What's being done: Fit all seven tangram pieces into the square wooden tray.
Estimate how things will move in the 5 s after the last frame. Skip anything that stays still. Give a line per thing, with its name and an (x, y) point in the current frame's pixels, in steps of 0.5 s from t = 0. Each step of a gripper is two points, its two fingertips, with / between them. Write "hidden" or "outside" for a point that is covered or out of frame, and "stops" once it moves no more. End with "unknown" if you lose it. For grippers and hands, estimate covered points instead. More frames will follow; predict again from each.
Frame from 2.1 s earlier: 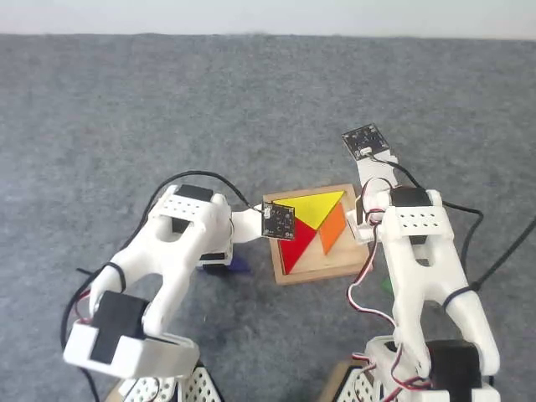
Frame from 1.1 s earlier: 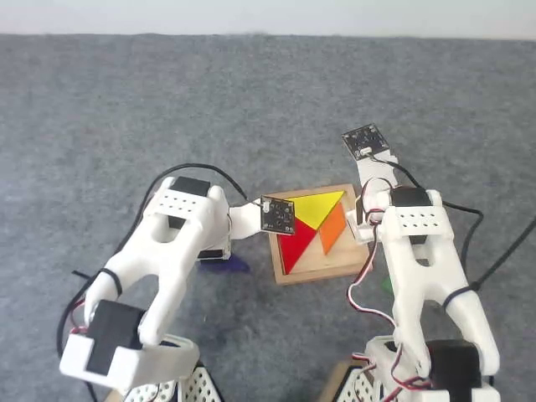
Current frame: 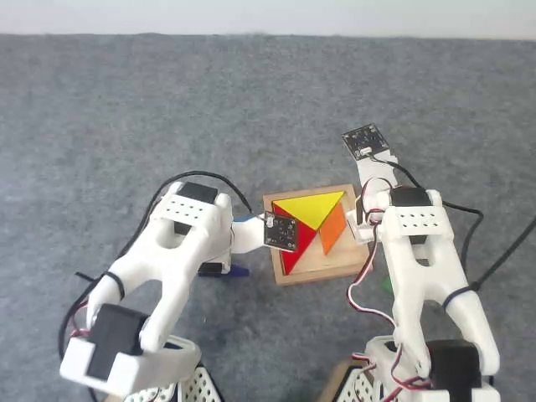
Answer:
purple triangle: (224, 267) (226, 269) hidden (333, 254) (348, 248) (343, 248) (342, 246) (342, 246) hidden hidden hidden
left gripper: (212, 265)/(231, 265) (216, 266)/(232, 265) (258, 252)/(272, 260) (319, 242)/(331, 252) (335, 234)/(351, 245) (319, 211)/(341, 219) (246, 184)/(270, 180) (170, 210)/(187, 196) (148, 252)/(159, 234) (149, 265)/(159, 246) (149, 265)/(159, 246)
right gripper: (371, 232)/(367, 221) (373, 232)/(368, 221) (422, 233)/(422, 221) (458, 236)/(461, 224) (461, 238)/(465, 225) (461, 237)/(465, 224) (440, 233)/(441, 220) (381, 242)/(377, 230) (343, 256)/(336, 244) (340, 261)/(331, 250) (345, 260)/(336, 249)

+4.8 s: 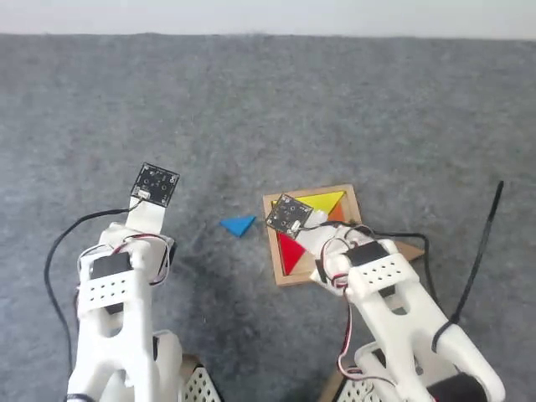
purple triangle: hidden hidden hidden hidden (352, 236) hidden (353, 224) (352, 231) (352, 240) (348, 246) (349, 250)
right gripper: (343, 263)/(332, 252) (349, 255)/(341, 245) (352, 250)/(343, 240) (355, 255)/(347, 245) (350, 255)/(340, 245) (351, 248)/(341, 239) (360, 236)/(352, 226) (358, 236)/(354, 225) (354, 240)/(353, 228) (359, 237)/(360, 225) (360, 232)/(358, 221)

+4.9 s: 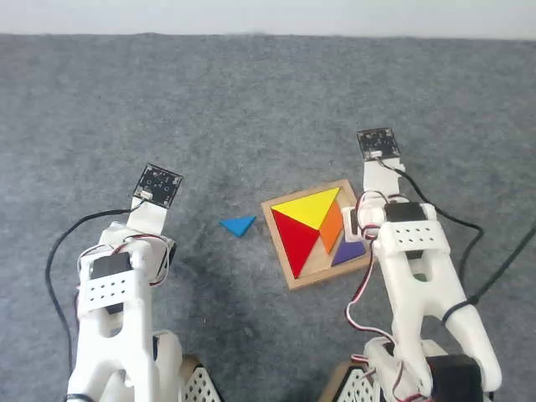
purple triangle: (349, 250) (349, 250) (349, 250) (349, 250) hidden (359, 244) stops
orange parallelogram: (331, 227) hidden hidden (331, 227) hidden hidden (344, 214) (344, 213) stops
right gripper: (368, 230)/(368, 219) (328, 241)/(322, 231) (335, 236)/(329, 227) (342, 231)/(336, 222) (336, 238)/(329, 229) (342, 232)/(334, 223) (351, 218)/(344, 209) (353, 212)/(345, 202) (353, 207)/(346, 198) (370, 201)/(365, 190) (374, 219)/(369, 209)

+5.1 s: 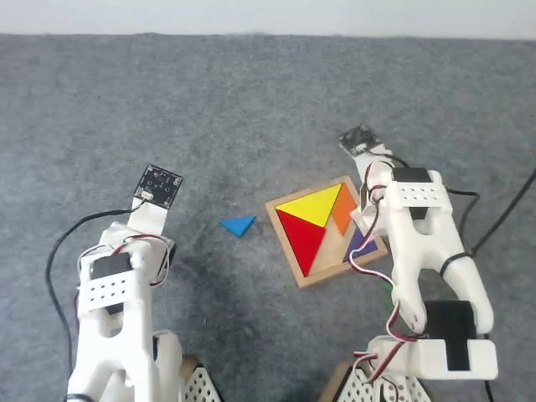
right gripper: (374, 224)/(368, 214) (358, 229)/(352, 220) (351, 221)/(344, 212) (380, 209)/(374, 199) (348, 214)/(341, 205) (354, 212)/(348, 203) (368, 209)/(362, 199) (332, 237)/(324, 229) (340, 242)/(332, 234) (348, 248)/(340, 240) (324, 272)/(313, 268)

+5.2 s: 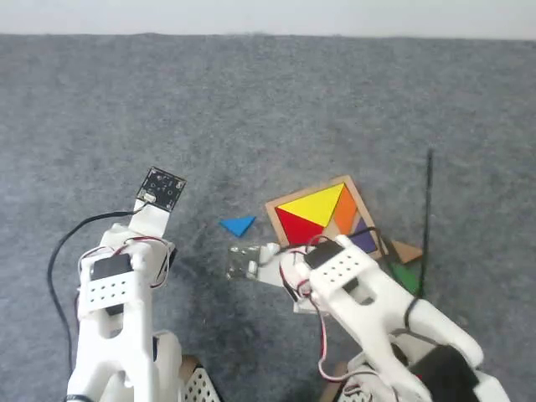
purple triangle: (361, 242) (359, 255) (355, 257) (350, 258) stops
large red triangle: (301, 236) (302, 233) (301, 230) (299, 227) stops
large yellow triangle: (316, 205) (327, 209) (328, 207) stops
orange parallelogram: (344, 211) (355, 224) stops
right gripper: (314, 282)/(302, 280) (309, 270)/(296, 268) (341, 273)/(329, 268) (373, 277)/(361, 269) (393, 282)/(379, 269) (406, 260)/(392, 245) (417, 255)/(399, 246) (427, 258)/(405, 252) (424, 260)/(407, 245) (419, 257)/(404, 241) (403, 263)/(389, 247)

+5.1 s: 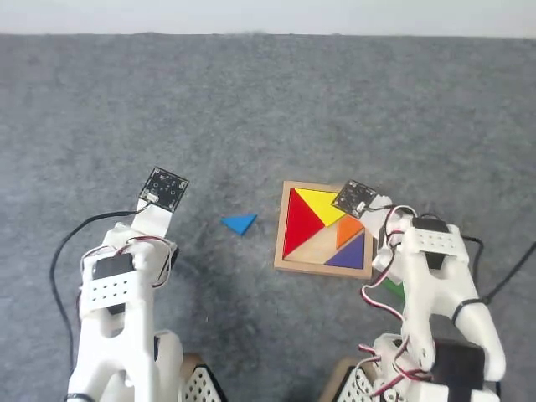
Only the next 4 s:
right gripper: (400, 265)/(386, 249) (403, 260)/(389, 245) (406, 259)/(393, 245) (415, 247)/(402, 231) (420, 260)/(406, 246) (421, 266)/(409, 255) (424, 260)/(414, 250) (405, 250)/(394, 240) (355, 248)/(343, 240)

